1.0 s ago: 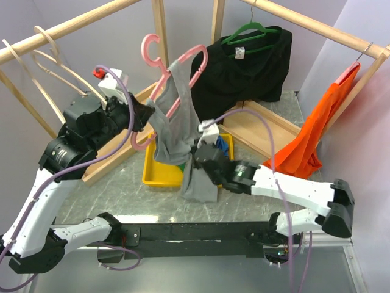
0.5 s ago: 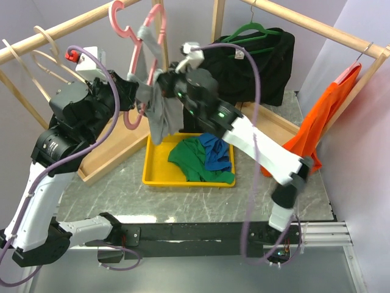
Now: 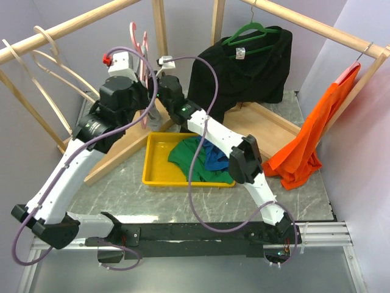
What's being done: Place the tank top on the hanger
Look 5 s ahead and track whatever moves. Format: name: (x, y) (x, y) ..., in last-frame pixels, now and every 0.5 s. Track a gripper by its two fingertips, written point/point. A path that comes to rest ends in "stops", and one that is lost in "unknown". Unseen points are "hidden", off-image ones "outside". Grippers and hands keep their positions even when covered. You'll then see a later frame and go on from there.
grey tank top: (151, 98) (150, 97) (148, 93) (147, 86) (149, 82) (150, 81) (151, 81) (150, 82) (151, 86) stops
pink plastic hanger: (141, 73) (138, 73) (133, 61) (133, 52) (134, 47) (136, 44) (136, 44) (134, 43) stops
robot's left gripper: (145, 90)/(147, 89) (139, 89)/(140, 89) (133, 76)/(135, 76) (133, 68)/(135, 68) (133, 58)/(135, 58) (136, 56)/(138, 56) (137, 56)/(139, 56) (127, 54)/(133, 53) (117, 49)/(143, 47) (165, 97)/(187, 102) (171, 155)/(191, 155)
robot's right gripper: (145, 82)/(145, 82) (144, 98)/(157, 96) (146, 94)/(163, 93) (154, 113)/(170, 110) (158, 119)/(175, 115) (161, 129)/(178, 123) (170, 135)/(187, 129) (172, 139)/(190, 133) (175, 139)/(193, 133) (193, 146)/(212, 142) (212, 158)/(232, 158)

